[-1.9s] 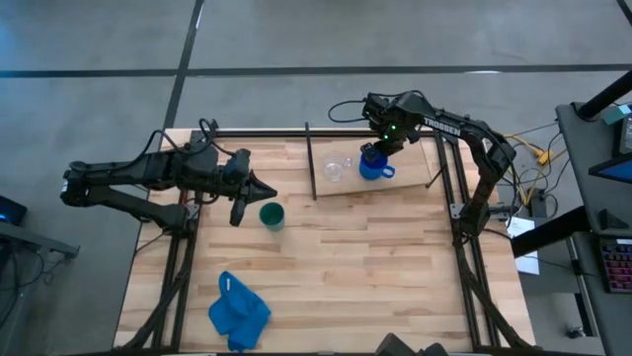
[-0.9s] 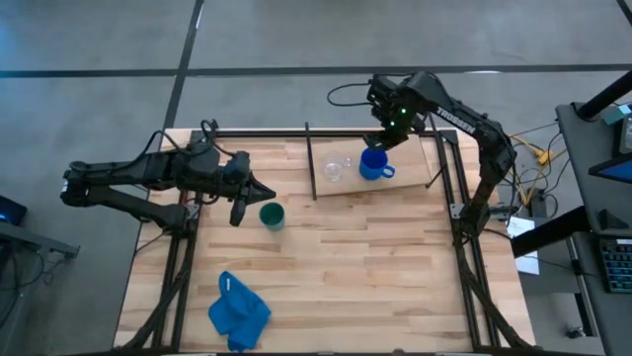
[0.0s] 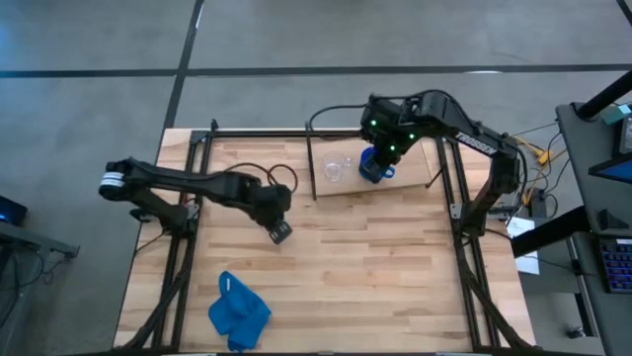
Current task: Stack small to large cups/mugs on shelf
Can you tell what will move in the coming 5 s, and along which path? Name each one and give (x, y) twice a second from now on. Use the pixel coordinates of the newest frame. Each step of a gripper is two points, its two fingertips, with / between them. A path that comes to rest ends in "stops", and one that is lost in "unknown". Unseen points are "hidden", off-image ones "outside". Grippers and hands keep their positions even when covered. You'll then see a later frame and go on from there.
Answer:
green plastic cup: hidden hidden hidden hidden hidden hidden hidden hidden (298, 205) (331, 202) (355, 203)
robot's left gripper: (282, 223)/(282, 223) (282, 222)/(282, 222) (284, 220)/(284, 220) (282, 216)/(284, 219) (275, 210)/(279, 216) (269, 210)/(274, 215) (268, 211)/(272, 216) (274, 216)/(274, 216) (296, 212)/(296, 212) (326, 210)/(326, 210) (351, 211)/(351, 211)
robot's right gripper: (370, 170)/(371, 169) (370, 169)/(372, 167) (370, 169)/(371, 167) (370, 170)/(371, 168) (369, 171)/(371, 169) (369, 171)/(371, 169) (369, 171)/(371, 169) (369, 171)/(371, 169) (374, 171)/(376, 169) (390, 165)/(392, 163) (398, 162)/(399, 160)

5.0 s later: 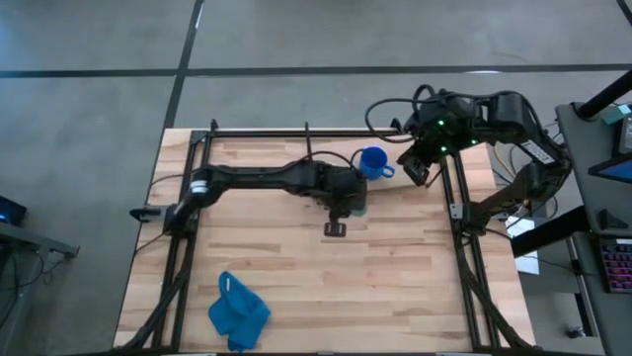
robot's left gripper: (351, 211)/(351, 211) (349, 221)/(349, 221) (349, 223)/(349, 223) (349, 224)/(349, 224) (350, 223)/(350, 225) (354, 221)/(354, 224) (355, 221)/(355, 224) (357, 215)/(357, 219) (331, 198)/(331, 202) (315, 180)/(315, 184) (313, 183)/(313, 187)
robot's right gripper: (398, 162)/(399, 160) (398, 160)/(400, 158) (398, 160)/(400, 158) (398, 160)/(400, 159) (398, 160)/(399, 159) (398, 160)/(399, 159) (398, 160)/(399, 159) (398, 160)/(399, 159) (396, 176)/(398, 173) (380, 194)/(384, 188) (358, 217)/(361, 211)

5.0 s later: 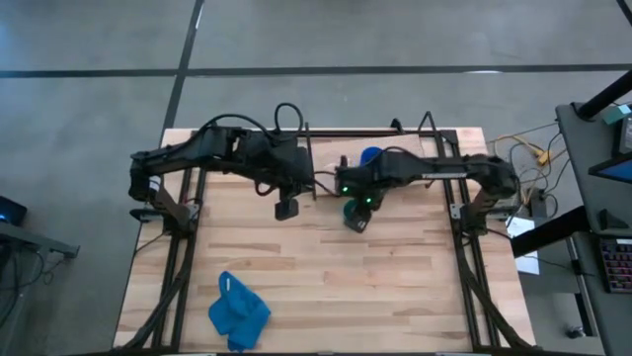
green plastic cup: (355, 214) (355, 214) (355, 214) (355, 214) (355, 214) (355, 214) (357, 213) (370, 206) (397, 188) (417, 163) (422, 150)
robot's right gripper: (358, 217)/(361, 211) (349, 223)/(352, 217) (349, 222)/(352, 216) (349, 222)/(353, 216) (349, 222)/(352, 216) (350, 225)/(354, 219) (352, 223)/(354, 221) (365, 219)/(365, 219) (394, 204)/(394, 204) (406, 172)/(406, 172) (416, 153)/(416, 153)

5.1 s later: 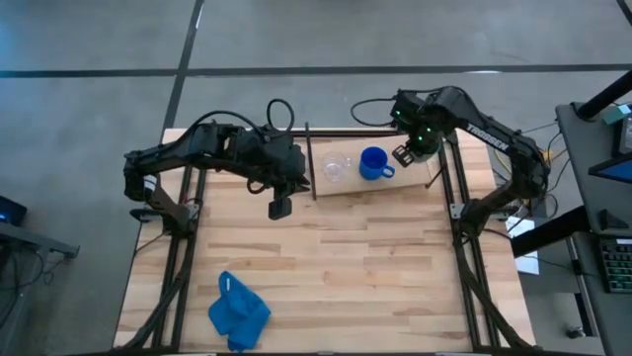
green plastic cup: (423, 148) (413, 152) (408, 155) stops
robot's right gripper: (415, 153)/(415, 153) (405, 157)/(405, 157) (400, 157)/(400, 157) (398, 159)/(398, 159) (400, 164)/(400, 164) (397, 161)/(398, 160) (395, 162)/(400, 159) (404, 158)/(408, 155) (416, 144)/(421, 142) (419, 148)/(422, 146) (394, 174)/(395, 170)

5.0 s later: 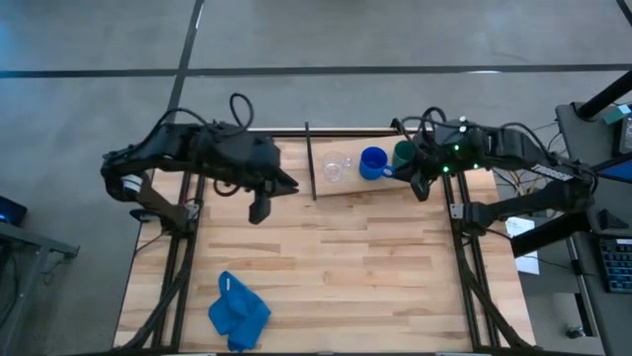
robot's left gripper: (298, 184)/(298, 188) (273, 179)/(274, 183) (267, 187)/(267, 190) (260, 191)/(260, 194) (253, 196)/(253, 199) (240, 197)/(239, 200) (241, 199)/(241, 202) (248, 205)/(248, 207) (250, 210)/(250, 213) stops
robot's right gripper: (392, 175)/(394, 171) (388, 189)/(388, 185) (390, 198)/(389, 194) (398, 199)/(397, 196) (401, 202)/(400, 199) (406, 204)/(405, 201) stops

